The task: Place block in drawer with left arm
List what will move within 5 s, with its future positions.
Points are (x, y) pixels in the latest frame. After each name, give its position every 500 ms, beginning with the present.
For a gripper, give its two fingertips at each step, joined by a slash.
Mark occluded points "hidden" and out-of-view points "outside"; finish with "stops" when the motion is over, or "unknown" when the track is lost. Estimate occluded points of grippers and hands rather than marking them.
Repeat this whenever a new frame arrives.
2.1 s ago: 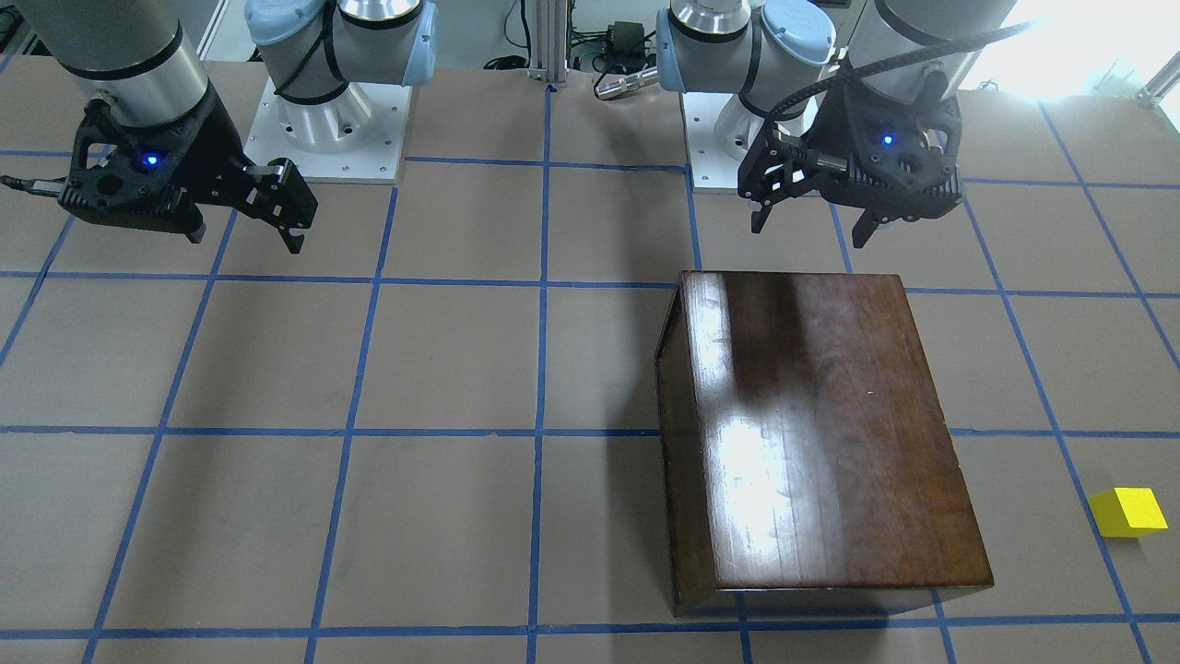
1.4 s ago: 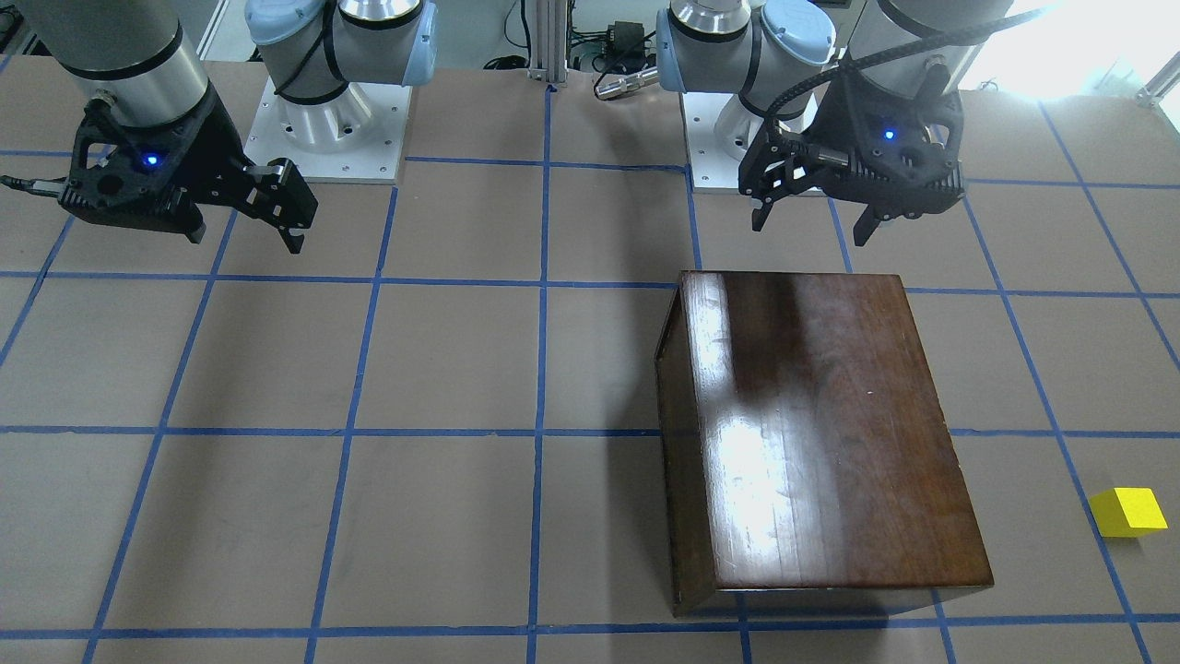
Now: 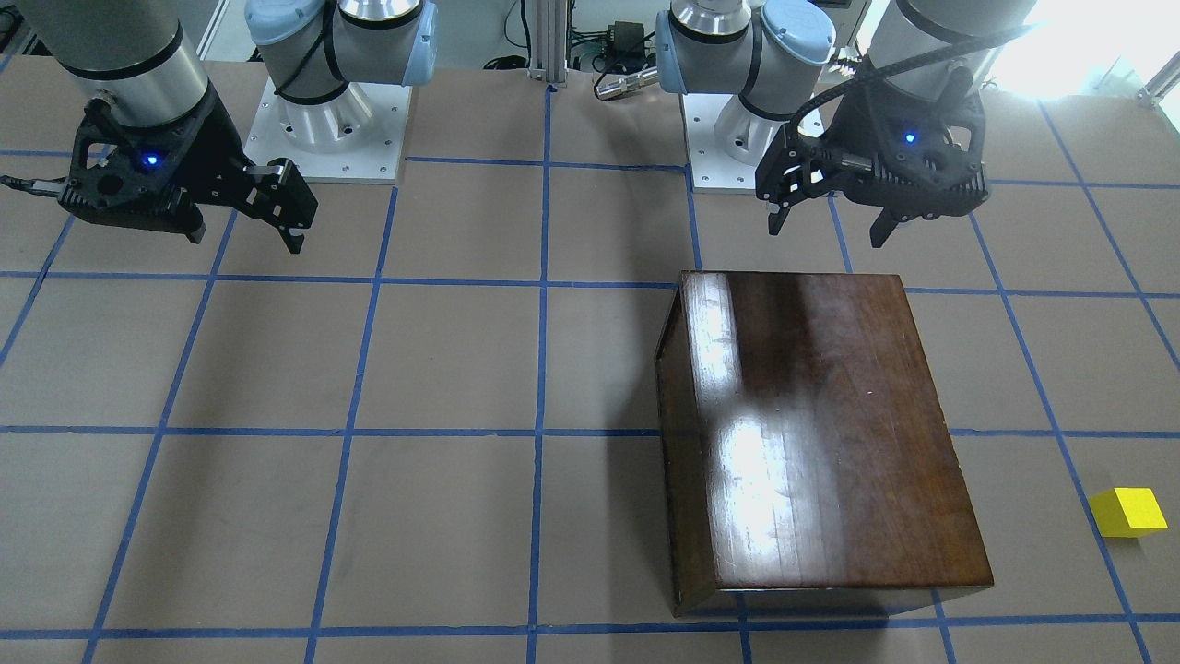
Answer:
robot's left gripper: (866, 242)/(773, 230) (900, 254)/(807, 247) (995, 282)/(902, 281) (1081, 337)/(986, 334) (1137, 402)/(1042, 394) (1175, 438)/(1085, 427) (1131, 464)/(1052, 450) (1039, 466)/(979, 448) (993, 454)/(941, 439) (981, 453)/(930, 441) (979, 455)/(929, 444)

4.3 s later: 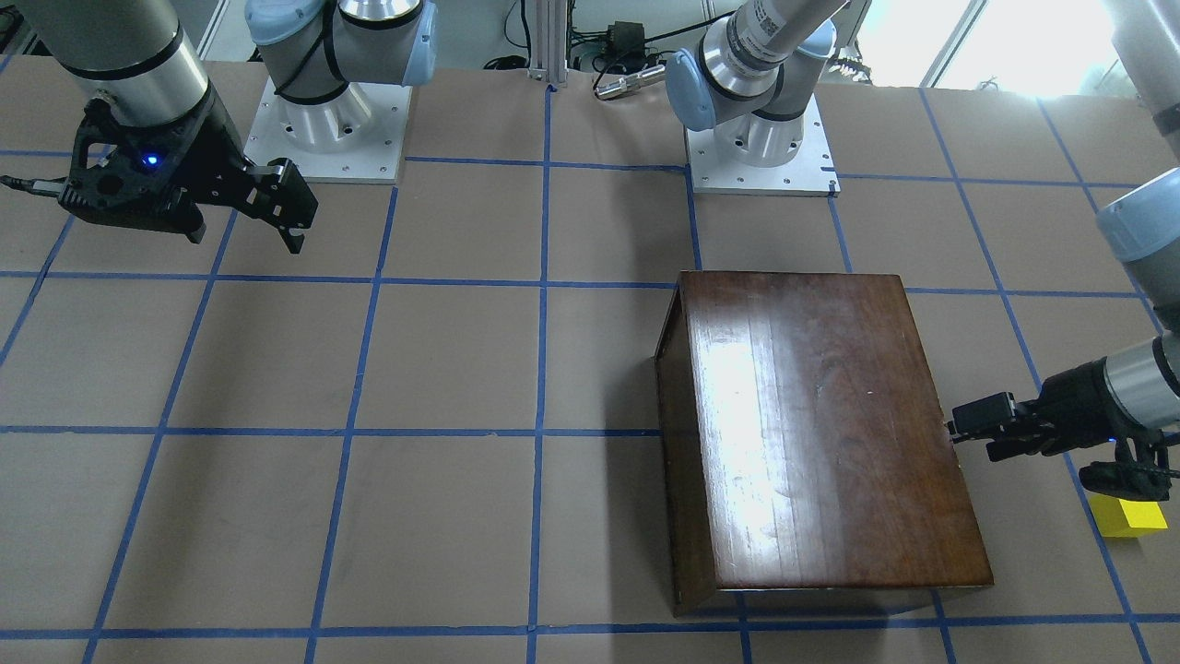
wooden drawer: hidden hidden (881, 439) (891, 439) (903, 439) (916, 439) (926, 439) (933, 439) (939, 439) stops
robot's left gripper: (984, 452)/(933, 440) (978, 453)/(928, 442) (983, 456)/(933, 445) (1005, 452)/(954, 443) (1020, 448)/(970, 440) (1032, 443)/(981, 436) (1047, 434)/(994, 429) (1060, 432)/(1004, 426) (1058, 435)/(1002, 429) stops

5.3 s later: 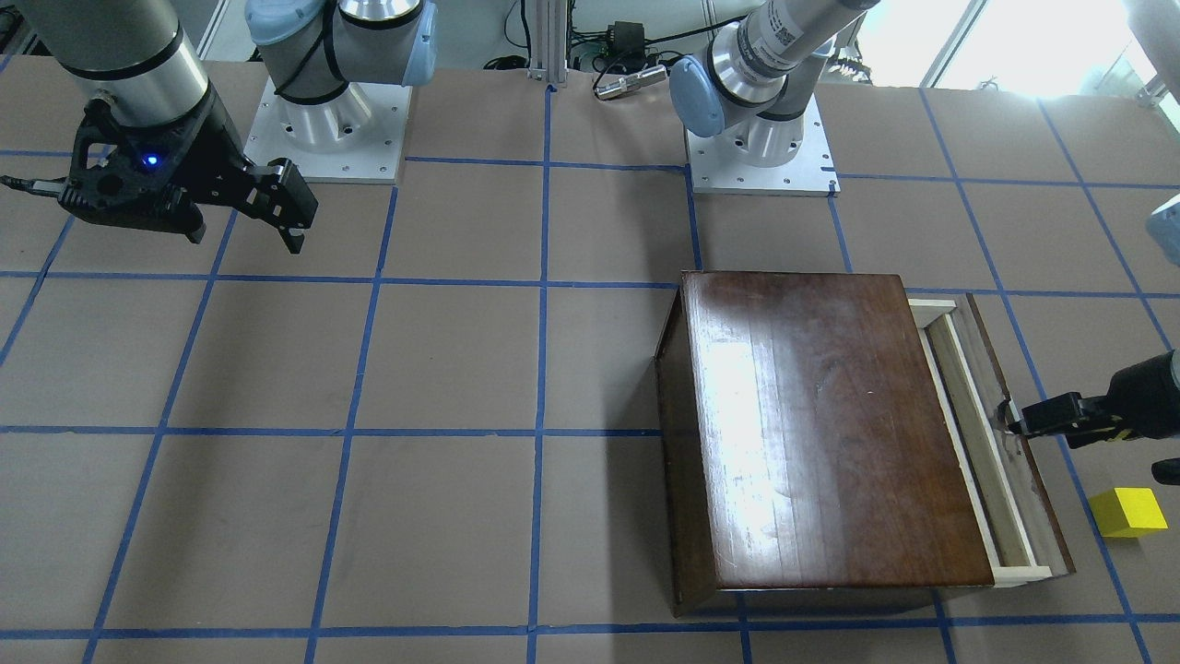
wooden drawer: (948, 439) (951, 439) (955, 439) (961, 437) (966, 436) stops
robot's left gripper: (1063, 441)/(1007, 436) (1067, 441)/(1011, 436) (1071, 438)/(1014, 434) (1078, 435)/(1021, 432) (1085, 432)/(1027, 429) (1089, 431)/(1031, 427) (1096, 428)/(1037, 424) (1099, 427)/(1040, 424) (1105, 429)/(1045, 425) (1114, 427)/(1053, 422) (1129, 431)/(1068, 427)

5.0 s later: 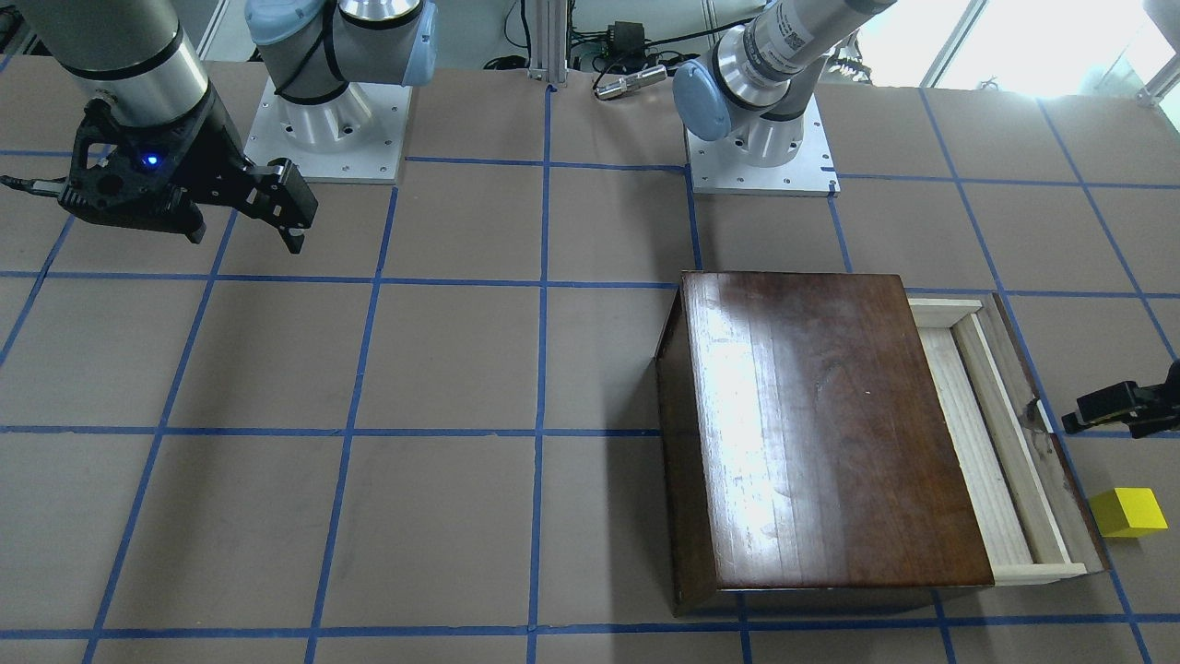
yellow block: (1127, 513) (1127, 513) (1127, 513) (1127, 513) (1127, 513) (1127, 513) (1133, 509) (1145, 503) (1156, 496) (1154, 460) (1145, 411)
robot's left gripper: (1129, 431)/(1068, 427) (1173, 467)/(1108, 462) outside/(1131, 492) outside/(1122, 507) (1178, 517)/(1110, 506) (1171, 520)/(1102, 509) (1168, 520)/(1102, 509) (1152, 518)/(1112, 511) (1177, 508)/(1135, 501) outside/(1158, 449) (1175, 413)/(1128, 404)

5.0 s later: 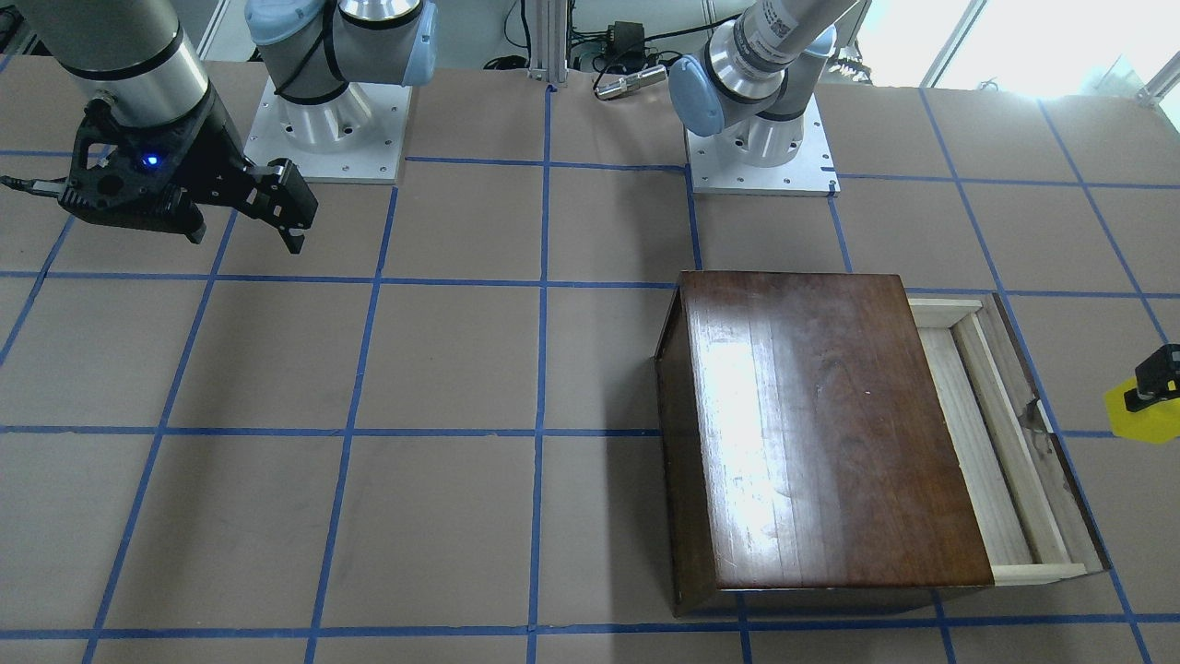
yellow block: (1145, 411) (1068, 386) (1018, 388) (990, 397) (985, 407) (980, 417) stops
robot's left gripper: (1175, 413)/(1128, 404) (1098, 383)/(1052, 378) (1029, 382)/(985, 381) (1004, 397)/(964, 399) (996, 410)/(955, 412) (1032, 389)/(958, 391) (1031, 330)/(950, 330) (967, 272)/(877, 264) (847, 251)/(755, 240) (819, 250)/(728, 239) (875, 255)/(783, 245)

